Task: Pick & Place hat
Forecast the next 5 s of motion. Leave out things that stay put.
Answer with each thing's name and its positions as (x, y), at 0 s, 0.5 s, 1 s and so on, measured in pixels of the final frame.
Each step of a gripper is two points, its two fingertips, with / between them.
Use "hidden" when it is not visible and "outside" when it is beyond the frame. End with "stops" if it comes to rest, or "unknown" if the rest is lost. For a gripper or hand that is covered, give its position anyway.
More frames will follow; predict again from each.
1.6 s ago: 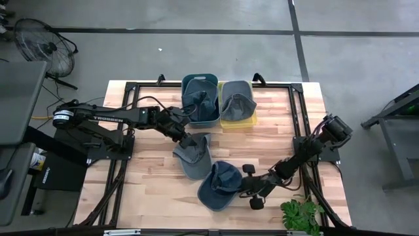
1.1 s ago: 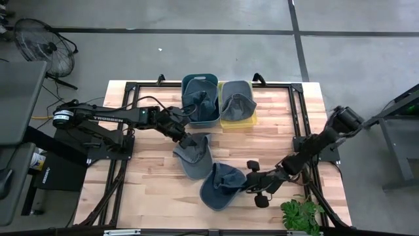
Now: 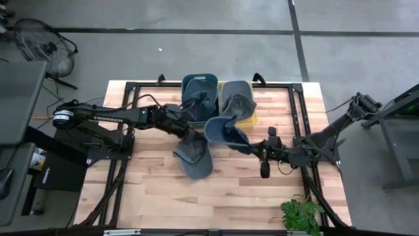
dark blue cap: (227, 134) (228, 126) (229, 120) (231, 117) (230, 116) (227, 116) (224, 115) (224, 114) (224, 115) (223, 113) (223, 122)
robot's left gripper: (200, 136)/(203, 139) (206, 133)/(209, 133) (206, 128)/(210, 127) (207, 122)/(210, 121) (207, 122)/(211, 122) (209, 120)/(213, 119) (210, 120)/(213, 119) (211, 118)/(211, 118) (211, 117)/(211, 117) (210, 114)/(210, 114) (212, 125)/(212, 125)
robot's right gripper: (245, 147)/(245, 147) (245, 139)/(245, 139) (248, 130)/(248, 130) (250, 128)/(250, 128) (247, 127)/(247, 126) (244, 128)/(244, 127) (242, 122)/(242, 122) (240, 125)/(240, 125) (239, 131)/(240, 127) (245, 135)/(247, 126) (254, 121)/(257, 113)

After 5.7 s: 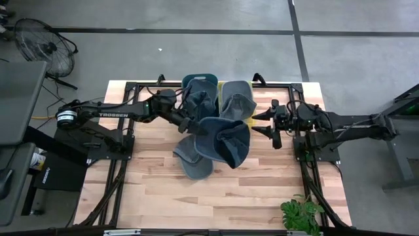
dark blue cap: (223, 140) (222, 141) (221, 141) (221, 142) (221, 142) (221, 136) (221, 132) (224, 117) (230, 88) (223, 73) (217, 60)
robot's left gripper: (208, 134)/(208, 134) (207, 134)/(207, 135) (207, 135)/(207, 135) (207, 135)/(207, 135) (207, 135)/(207, 135) (208, 132)/(208, 133) (207, 122)/(207, 123) (198, 97)/(199, 100) (197, 93)/(200, 97) (204, 99)/(208, 105) (205, 93)/(209, 100)
robot's right gripper: (252, 128)/(252, 118) (243, 130)/(242, 118) (236, 132)/(235, 120) (234, 130)/(233, 121) (233, 126)/(233, 126) (234, 122)/(234, 122) (233, 119)/(233, 119) (235, 107)/(235, 107) (245, 82)/(245, 82) (232, 68)/(232, 68) (233, 54)/(233, 54)

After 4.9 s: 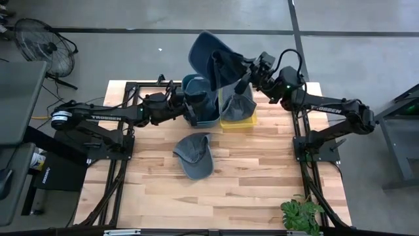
dark blue cap: (217, 60) (217, 58) (217, 57) (217, 57) (218, 57) (219, 57) (220, 56) (219, 58) (218, 61) (219, 66) (219, 69)
robot's left gripper: (204, 94)/(209, 101) (213, 92)/(218, 99) (215, 87)/(221, 93) (220, 79)/(227, 85) (218, 83)/(226, 88) (216, 81)/(224, 85) (220, 81)/(226, 85) (219, 79)/(226, 83) (212, 73)/(219, 76) (212, 73)/(216, 74) (216, 78)/(216, 78)
robot's right gripper: (233, 55)/(233, 55) (234, 53)/(234, 52) (234, 52)/(234, 52) (232, 54)/(232, 54) (234, 53)/(234, 53) (237, 51)/(237, 51) (237, 51)/(237, 51) (235, 53)/(235, 53) (232, 60)/(232, 60) (231, 63)/(231, 63) (230, 67)/(231, 65)

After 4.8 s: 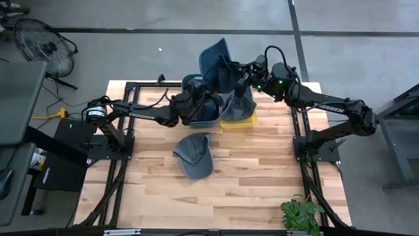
dark blue cap: (219, 68) (217, 72) (215, 77) (213, 82) (212, 86) (210, 92) (207, 95) (201, 96) stops
robot's left gripper: (216, 77)/(216, 77) (214, 76)/(214, 76) (210, 74)/(210, 74) (214, 78)/(214, 78) (215, 77)/(215, 77) (212, 91)/(212, 91) (202, 95)/(202, 95) (190, 98)/(190, 98) (186, 101)/(186, 101) (186, 100)/(189, 101) (184, 90)/(190, 92)
robot's right gripper: (230, 65)/(231, 65) (237, 66)/(241, 61) (248, 73)/(254, 66) (250, 82)/(255, 75) (247, 89)/(252, 82) (247, 90)/(252, 83) (242, 94)/(246, 88) (235, 99)/(239, 93) stops

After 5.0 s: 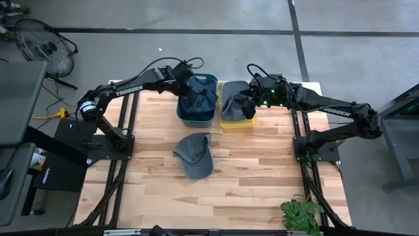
robot's left gripper: (184, 90)/(190, 92) (200, 91)/(201, 91) (218, 103)/(218, 103) (215, 100)/(215, 100) (208, 102)/(208, 102) (208, 106)/(208, 106) (205, 102)/(205, 102) (204, 101)/(204, 101) (205, 92)/(209, 96) (196, 92)/(199, 95) (188, 108)/(188, 108)
robot's right gripper: (235, 100)/(239, 93) (235, 99)/(240, 93) (242, 99)/(246, 92) (244, 100)/(249, 94) (244, 100)/(249, 94) (244, 101)/(249, 94) (244, 101)/(249, 94) (244, 101)/(249, 95) (244, 102)/(248, 96) (244, 107)/(248, 100) (245, 111)/(248, 104)

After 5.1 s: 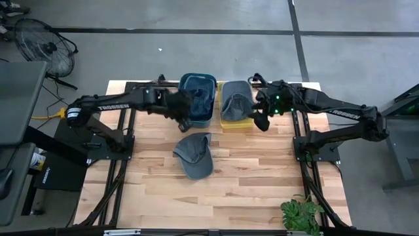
gray cap: (194, 155) (194, 155) (194, 155) (194, 155) (194, 155) (194, 155) (194, 155) (195, 155) (196, 155) (200, 161) (208, 175)
robot's left gripper: (186, 113)/(186, 113) (181, 136)/(181, 136) (174, 150)/(174, 150) (168, 160)/(168, 160) (173, 167)/(173, 167) (177, 165)/(177, 165) (178, 165)/(183, 164) (183, 162)/(189, 160) (185, 162)/(186, 162) (189, 165)/(189, 165) (193, 174)/(193, 174)
robot's right gripper: (247, 116)/(250, 108) (245, 136)/(247, 128) (236, 149)/(238, 144) (235, 146)/(238, 142) (237, 151)/(239, 146) (237, 153)/(239, 147) (238, 155)/(240, 148) (238, 155)/(240, 149) (238, 155)/(240, 149) (239, 160)/(240, 153) (242, 164)/(241, 157)

